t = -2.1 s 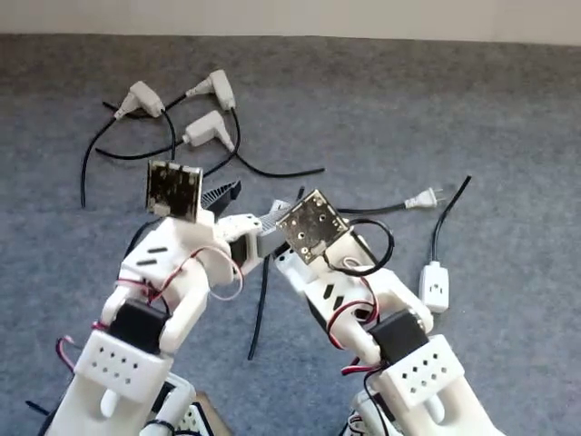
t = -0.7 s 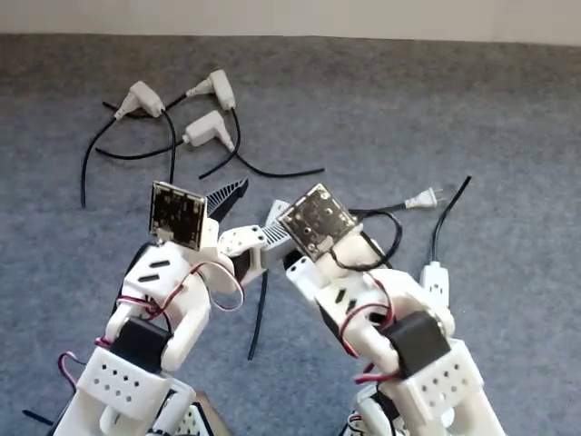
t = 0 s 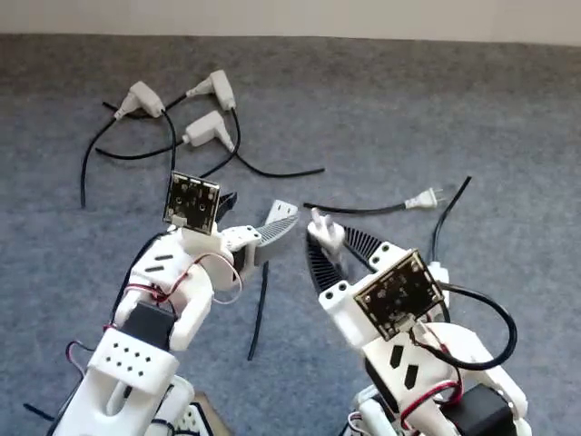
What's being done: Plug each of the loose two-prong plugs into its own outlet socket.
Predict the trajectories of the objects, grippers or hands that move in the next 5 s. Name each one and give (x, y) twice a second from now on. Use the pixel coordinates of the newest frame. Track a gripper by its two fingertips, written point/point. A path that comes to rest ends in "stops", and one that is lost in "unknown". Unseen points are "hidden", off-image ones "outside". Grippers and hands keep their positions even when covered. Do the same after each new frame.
white outlet socket with black cord: (280, 223) (280, 223) (280, 223) (280, 223) (280, 223) (277, 225) (275, 223) (273, 219) (275, 219) (278, 215) (288, 200)
white two-prong plug with black cord: (326, 233) hidden (303, 274) (296, 269) (285, 259) (277, 259) (275, 256) (272, 253) hidden hidden hidden
left gripper: (236, 193)/(299, 216) (219, 189)/(282, 207) (204, 188)/(269, 202) (201, 189)/(266, 202) (198, 189)/(262, 202) (200, 192)/(261, 207) (200, 193)/(261, 209) (196, 194)/(257, 209) (190, 191)/(251, 204) (189, 193)/(250, 204) (201, 193)/(265, 206)
right gripper: (309, 233)/(336, 226) (306, 236)/(320, 231) (304, 267)/(317, 256) (299, 278)/(310, 264) (289, 270)/(300, 255) (278, 269)/(290, 254) (276, 267)/(288, 253) (272, 265)/(285, 251) (271, 263)/(285, 250) (273, 259)/(287, 245) (281, 243)/(294, 231)

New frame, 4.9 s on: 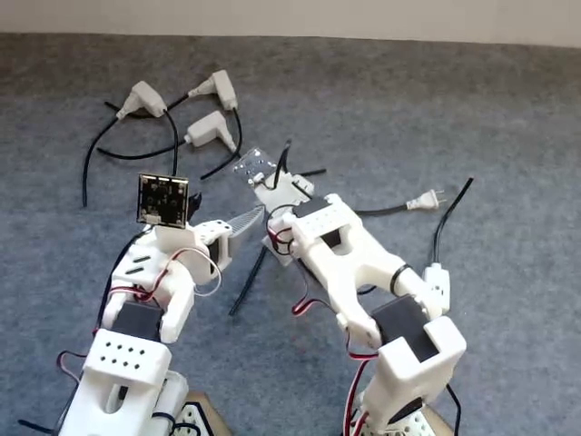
white two-prong plug with black cord: hidden hidden hidden hidden hidden hidden (261, 215) (280, 199) hidden hidden hidden
left gripper: (201, 193)/(264, 206) (202, 193)/(266, 206) (204, 193)/(268, 210) (215, 193)/(275, 220) (210, 177)/(269, 207) (208, 174)/(267, 203) (220, 195)/(277, 222) (216, 200)/(273, 222) (210, 195)/(268, 209) (225, 193)/(279, 203) (242, 190)/(288, 200)
right gripper: (281, 247)/(294, 234) (282, 229)/(296, 217) (267, 252)/(280, 240) (259, 250)/(273, 239) (258, 237)/(273, 225) (259, 233)/(274, 221) (255, 224)/(272, 209) (288, 198)/(306, 185) (336, 174)/(353, 169) (378, 163)/(395, 163) (388, 161)/(405, 162)

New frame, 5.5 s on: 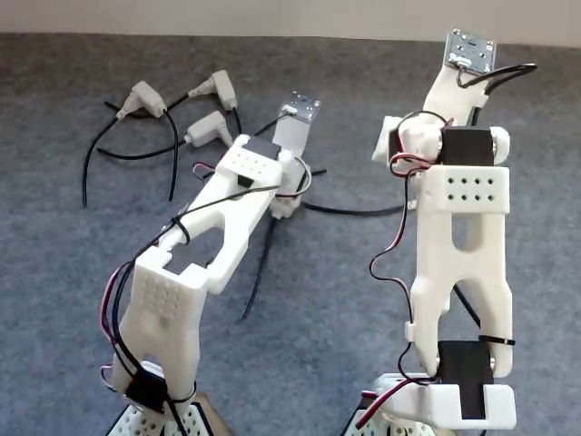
white outlet socket with black cord: (285, 195) (276, 214) (290, 227) (291, 229) (291, 229) (291, 229) (292, 229) (292, 230) (292, 231) (291, 231) (287, 230)
left gripper: (260, 188)/(298, 198) (262, 202)/(291, 203) (274, 211)/(304, 211) (261, 188)/(300, 193) (210, 175)/(248, 179) (160, 163)/(196, 166) (130, 155)/(164, 157) stops
right gripper: (398, 160)/(415, 162) (407, 161)/(424, 163) (408, 161)/(425, 163) (406, 167)/(423, 169) (361, 185)/(378, 183) (316, 203)/(333, 198) (289, 215)/(306, 208) (288, 221)/(305, 213) (288, 223)/(304, 214) (284, 226)/(301, 217) (280, 230)/(297, 220)

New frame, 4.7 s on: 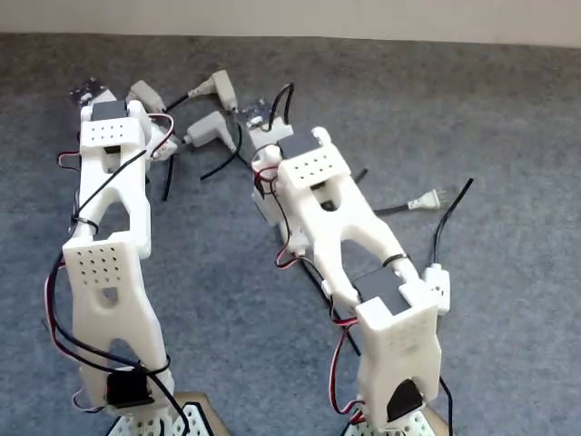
white outlet socket with black cord: (290, 231) (285, 229) (278, 198) (269, 148) (273, 135) (281, 132) stops
right gripper: (282, 229)/(299, 219) (279, 231)/(295, 221) (272, 204)/(289, 193) (262, 157)/(280, 147) (260, 134)/(286, 121) (259, 116)/(294, 101) (374, 117)/(418, 109) (456, 180)/(499, 180) (446, 241)/(485, 243) (424, 281)/(460, 279) (413, 296)/(449, 293)

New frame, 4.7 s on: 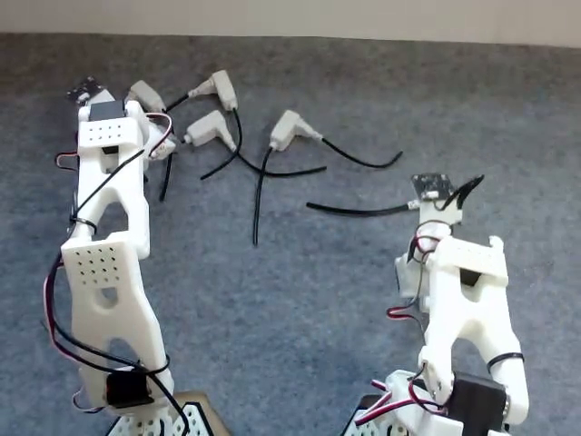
right gripper: (415, 296)/(450, 293) (411, 295)/(448, 292) (408, 294)/(445, 292) (421, 307)/(447, 307) (426, 302)/(451, 304) (405, 284)/(430, 284) (313, 259)/(338, 256) (246, 279)/(270, 274) (239, 283)/(264, 279) (243, 274)/(272, 267) (266, 268)/(300, 257)

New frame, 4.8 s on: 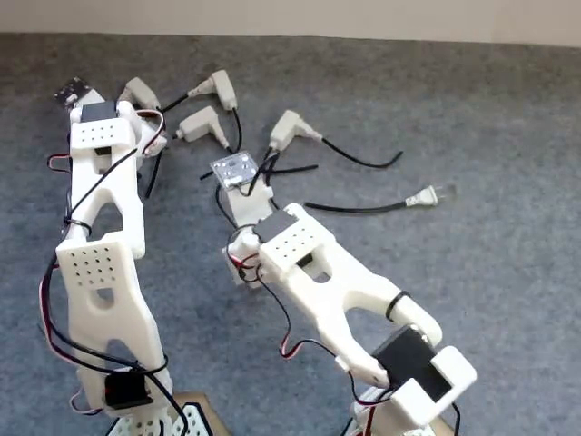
right gripper: (248, 276)/(281, 265) (293, 255)/(328, 245) (352, 224)/(386, 225) (406, 193)/(432, 211) (409, 194)/(431, 213) (389, 216)/(415, 219) (369, 237)/(399, 225) (362, 238)/(393, 224) (363, 239)/(395, 224) (368, 243)/(405, 229) (373, 247)/(403, 234)

